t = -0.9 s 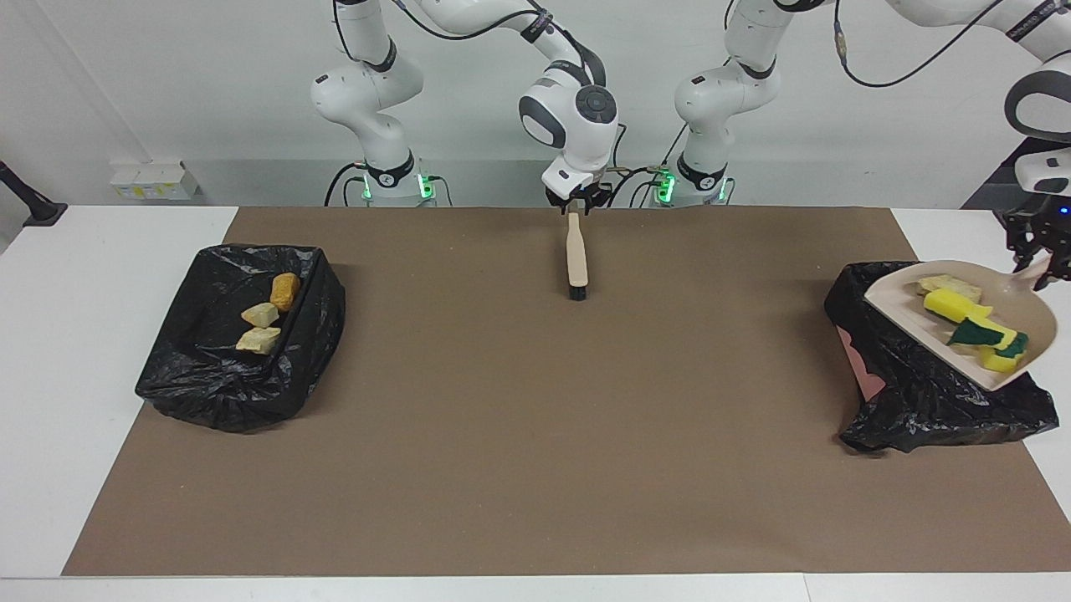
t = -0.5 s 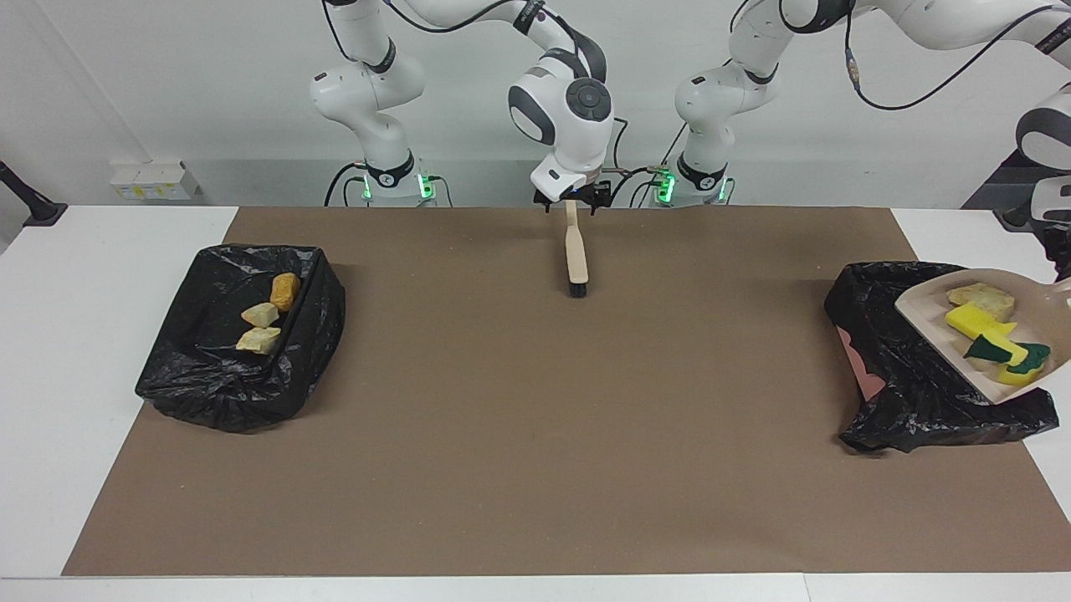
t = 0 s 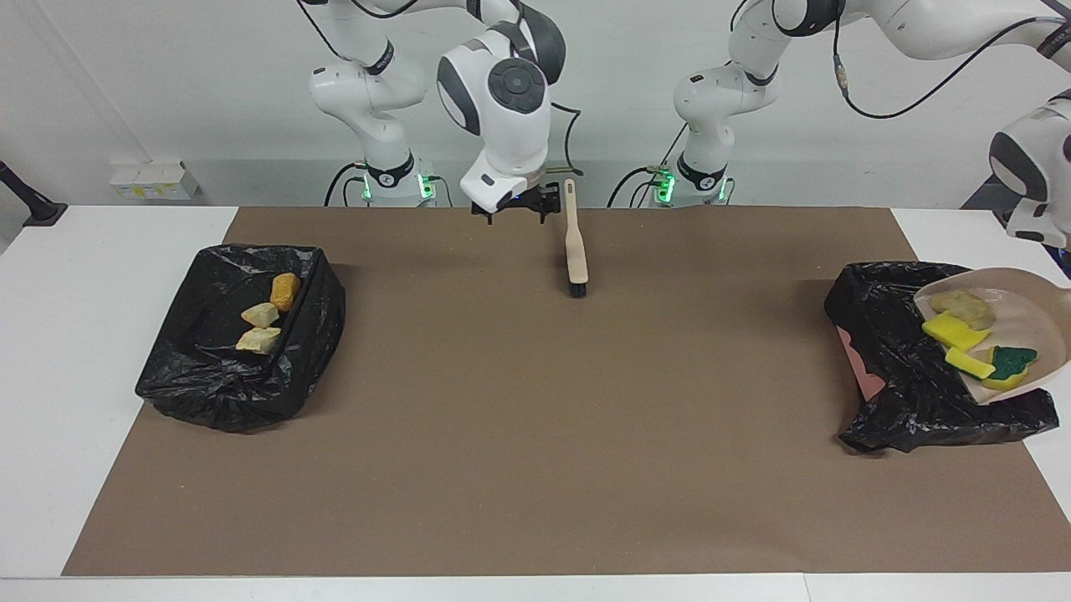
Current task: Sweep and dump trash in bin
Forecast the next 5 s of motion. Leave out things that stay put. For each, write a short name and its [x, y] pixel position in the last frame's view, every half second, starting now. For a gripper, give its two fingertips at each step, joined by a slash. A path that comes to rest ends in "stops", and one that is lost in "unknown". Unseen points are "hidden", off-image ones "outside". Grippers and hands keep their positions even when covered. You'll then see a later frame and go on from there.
beige dustpan: [1002, 331] [1020, 312] [1021, 292] [1013, 282] [905, 312] [767, 345] [638, 379] [589, 402] stops
pale bread-like scrap: [962, 308] [922, 316] [952, 308] [943, 314] hidden [942, 314] stops
yellow sponge piece: [954, 331] [929, 346] [938, 349] [937, 348] hidden [937, 348] stops
narrow yellow and green sponge piece: [969, 363] [972, 392] stops
wide green and yellow sponge piece: [1007, 366] [1030, 348] [1015, 332] [949, 359] stops
robot's left gripper: outside outside outside outside [959, 248]/[977, 259] [791, 282]/[808, 290] [641, 316]/[658, 319] [581, 345]/[597, 346] [569, 355]/[589, 355] [593, 354]/[644, 356] [732, 308]/[792, 317]
robot's right gripper: [494, 221]/[541, 220] [391, 236]/[446, 235] [299, 236]/[358, 239] [243, 226]/[305, 232] [233, 198]/[295, 203] stops

